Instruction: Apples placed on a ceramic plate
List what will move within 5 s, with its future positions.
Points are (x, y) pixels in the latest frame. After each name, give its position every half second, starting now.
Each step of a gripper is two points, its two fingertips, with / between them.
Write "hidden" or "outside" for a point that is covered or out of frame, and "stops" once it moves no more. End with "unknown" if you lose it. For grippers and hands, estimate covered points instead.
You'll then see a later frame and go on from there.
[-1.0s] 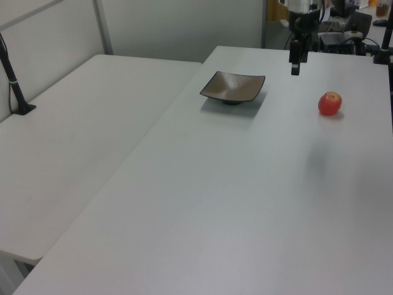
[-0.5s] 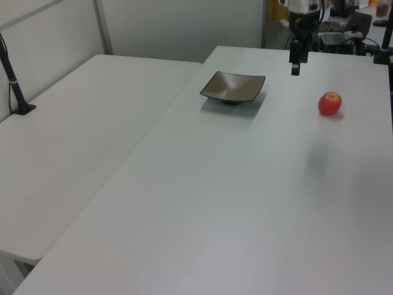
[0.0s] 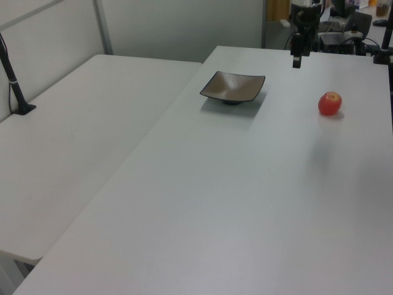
red apple: (330, 104) (330, 104) (330, 104) (330, 104) (330, 104) (327, 102) (317, 87) (289, 57) (263, 57) (246, 74) (229, 88)
gripper: (305, 57)/(297, 68) (309, 54)/(299, 66) (321, 65)/(312, 78) (328, 77)/(320, 91) (331, 89)/(325, 103) (334, 97)/(329, 108) (323, 81)/(317, 91) (294, 51)/(283, 59) (272, 52)/(260, 58) (257, 68)/(244, 74) (258, 64)/(242, 72)

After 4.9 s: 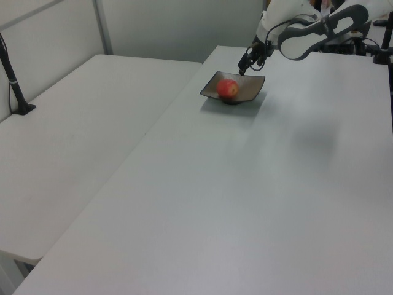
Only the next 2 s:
red apple: (227, 88) (233, 87) stops
gripper: (258, 65)/(242, 73) (270, 64)/(254, 74) (289, 64)/(275, 78) (301, 65)/(291, 80) (308, 67)/(302, 79)

